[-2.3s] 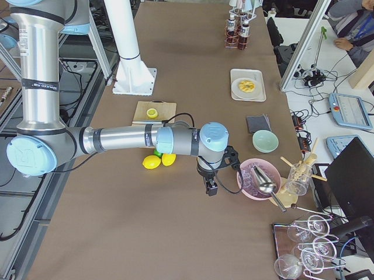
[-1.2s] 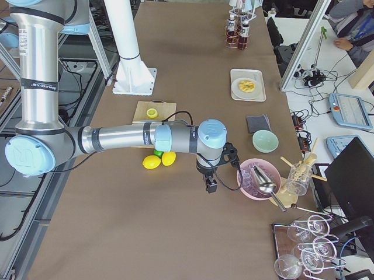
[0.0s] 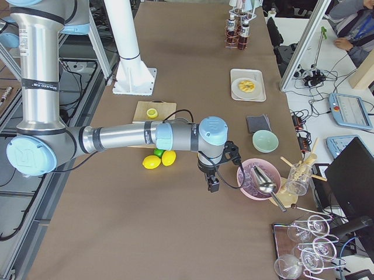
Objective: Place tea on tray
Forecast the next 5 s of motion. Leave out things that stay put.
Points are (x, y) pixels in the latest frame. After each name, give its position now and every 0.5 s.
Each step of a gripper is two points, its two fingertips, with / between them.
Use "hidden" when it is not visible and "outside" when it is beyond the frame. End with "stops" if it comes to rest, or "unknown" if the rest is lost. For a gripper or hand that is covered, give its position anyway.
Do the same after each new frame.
tea bottle with white cap: (231, 30) (231, 30) (231, 30) (231, 30) (231, 30) (231, 30) (231, 30) (231, 30) (231, 28) (232, 23) (233, 17)
robot's left gripper: outside outside outside outside (221, 1)/(218, 6) (226, 7)/(224, 12) (230, 11)/(228, 16) (232, 13)/(230, 19) (232, 15)/(230, 19) (232, 16)/(231, 18) (234, 9)/(233, 11)

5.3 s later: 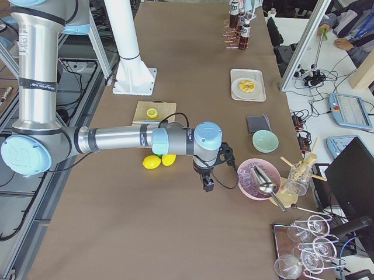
tea bottle with white cap: (234, 13) (232, 10) (228, 9) (218, 31) (208, 52) (202, 66) (200, 70) stops
robot's left gripper: outside/(234, 1) outside outside (217, 20)/(217, 22) (204, 45)/(204, 47) (202, 54)/(202, 57) (201, 56)/(200, 59) (200, 52)/(199, 58) (207, 39)/(205, 46) (218, 30)/(216, 35) (224, 19)/(221, 24)
robot's right gripper: (198, 168)/(205, 188) (197, 168)/(205, 187) (197, 167)/(205, 186) (197, 166)/(205, 185) (197, 166)/(204, 185) (196, 166)/(204, 185) (204, 158)/(211, 176) (221, 120)/(228, 135) (221, 76)/(223, 89) (208, 55)/(208, 67) (202, 53)/(201, 65)

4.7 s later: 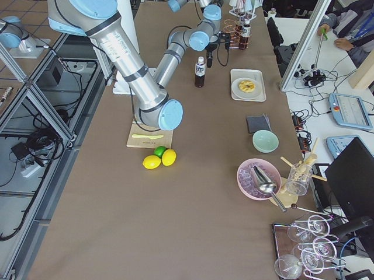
tea bottle with white cap: (200, 73) (200, 73) (200, 72) (201, 69) (213, 67) (228, 64) (243, 62) (246, 63) stops
robot's left gripper: (221, 27)/(219, 32) (223, 18)/(221, 22) (221, 16)/(218, 20) (219, 15)/(217, 19) (216, 9)/(213, 13) outside/(206, 3) stops
robot's right gripper: (206, 54)/(205, 65) (201, 54)/(199, 65) (200, 57)/(198, 66) (200, 55)/(199, 59) (208, 51)/(208, 55) (230, 44)/(230, 47) (245, 47)/(245, 50) (249, 49)/(248, 53) (250, 45)/(249, 53) (260, 42)/(259, 52) (260, 71)/(262, 83)

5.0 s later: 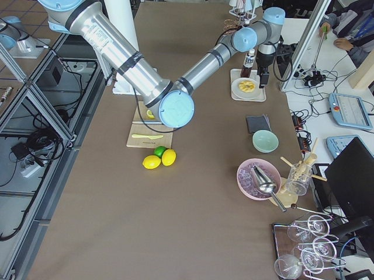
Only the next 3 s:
robot's left gripper: outside/(206, 1) outside/(206, 3) outside outside stops
robot's right gripper: (258, 76)/(261, 88) (247, 114)/(253, 128) (231, 148)/(238, 165) (211, 174)/(218, 193) (205, 179)/(211, 199) (205, 176)/(211, 195) (205, 175)/(211, 195)

